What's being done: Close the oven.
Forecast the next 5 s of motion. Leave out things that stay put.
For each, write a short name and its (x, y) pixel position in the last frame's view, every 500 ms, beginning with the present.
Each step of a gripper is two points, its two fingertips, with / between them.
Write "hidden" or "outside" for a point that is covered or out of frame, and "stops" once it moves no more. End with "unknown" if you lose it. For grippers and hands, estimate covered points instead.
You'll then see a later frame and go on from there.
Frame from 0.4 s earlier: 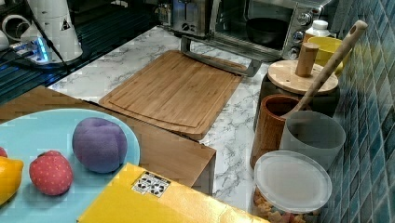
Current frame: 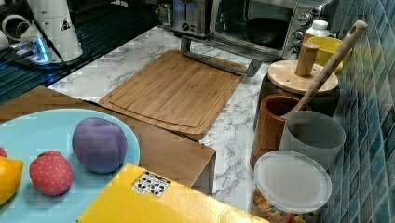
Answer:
robot gripper: outside outside outside (201, 52)/(204, 51) (207, 51)/(210, 50) (211, 52)/(214, 51) (213, 55)/(216, 55) (214, 59)/(218, 58) (213, 60)/(217, 59) (212, 60)/(216, 60) (215, 52)/(219, 52)

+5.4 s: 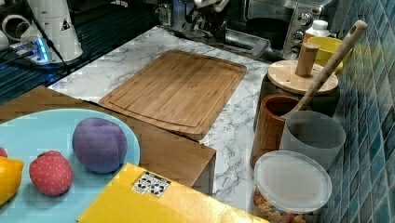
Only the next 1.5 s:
toaster oven door: (233, 39) (238, 32) (245, 26) (251, 23)
robot gripper: (218, 43)/(222, 43) (224, 30)/(228, 30) outside outside

